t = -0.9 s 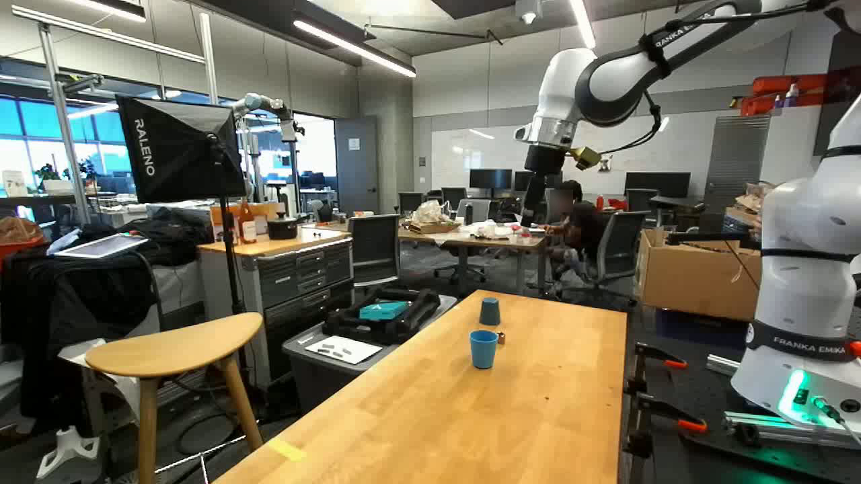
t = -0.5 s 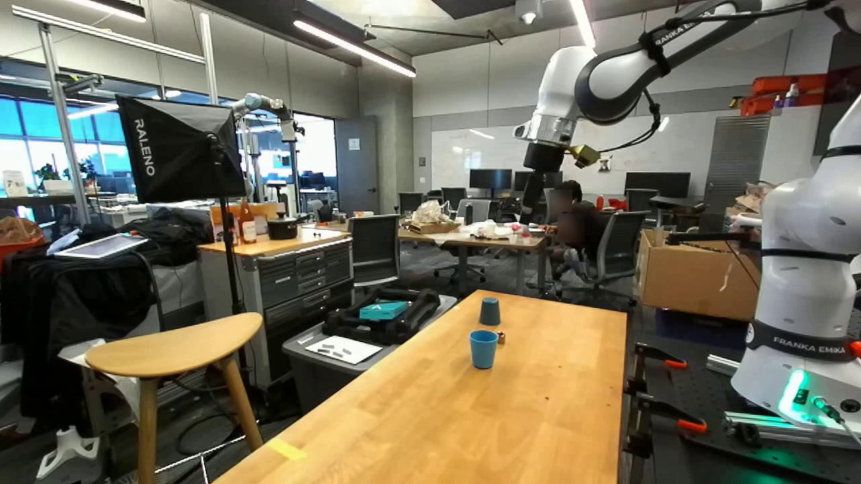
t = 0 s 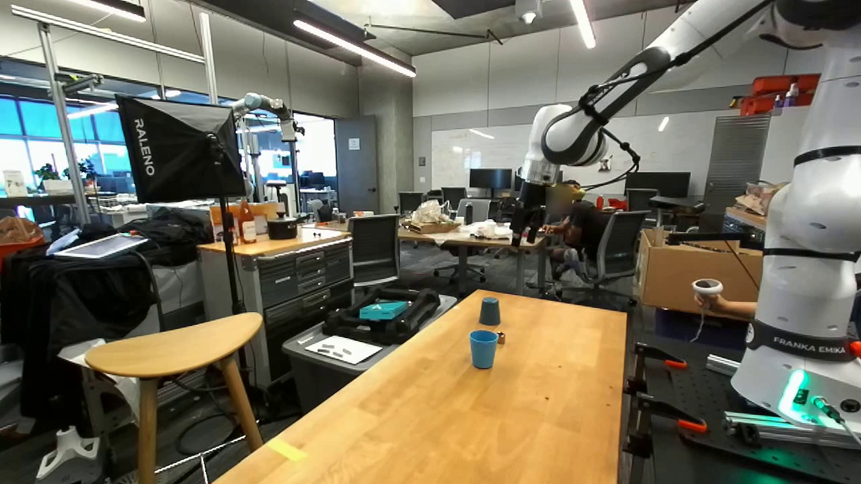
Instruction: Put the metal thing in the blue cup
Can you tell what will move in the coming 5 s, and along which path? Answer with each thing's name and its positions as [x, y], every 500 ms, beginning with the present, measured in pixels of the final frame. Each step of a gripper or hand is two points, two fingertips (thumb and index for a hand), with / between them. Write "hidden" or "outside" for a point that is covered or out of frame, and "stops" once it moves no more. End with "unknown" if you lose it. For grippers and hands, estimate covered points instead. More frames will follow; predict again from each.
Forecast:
small metal piece: [502, 337] [502, 337] [502, 337] [502, 337] [501, 334] [500, 331] [500, 327] [504, 319] [495, 323] [487, 327] [480, 333]
human hand: [704, 290]/[694, 294] [722, 244]/[711, 246] [716, 267]/[704, 269] [717, 277]/[705, 280] [731, 260]/[720, 263] [745, 242]/[736, 246] [758, 227]/[750, 231] [761, 225]/[753, 228] [754, 236]/[744, 240] [747, 248]/[736, 251] [744, 247]/[732, 251]
gripper: [529, 242]/[516, 246] [528, 266]/[511, 272] [531, 305]/[510, 314] [523, 325]/[502, 335] [516, 338]/[499, 345] [506, 339]/[498, 342] [504, 328]/[498, 331] [508, 322]/[502, 324] [500, 323]/[494, 322] [491, 328]/[485, 328] [491, 335]/[480, 334]

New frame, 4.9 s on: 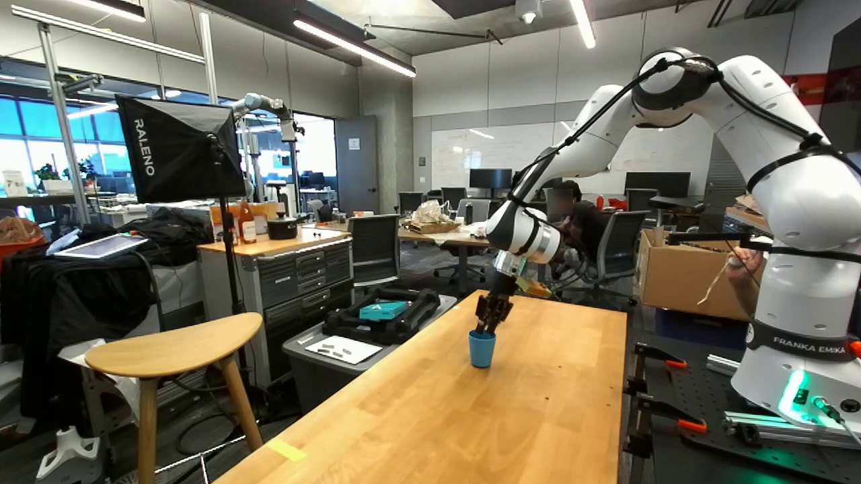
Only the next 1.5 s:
human hand: [744, 251]/[732, 255] [747, 216]/[735, 220] [753, 191]/[741, 195] [760, 183]/[749, 187]
gripper: [489, 334]/[480, 334] [504, 331]/[489, 331] [523, 292]/[512, 293] [538, 248]/[532, 255]

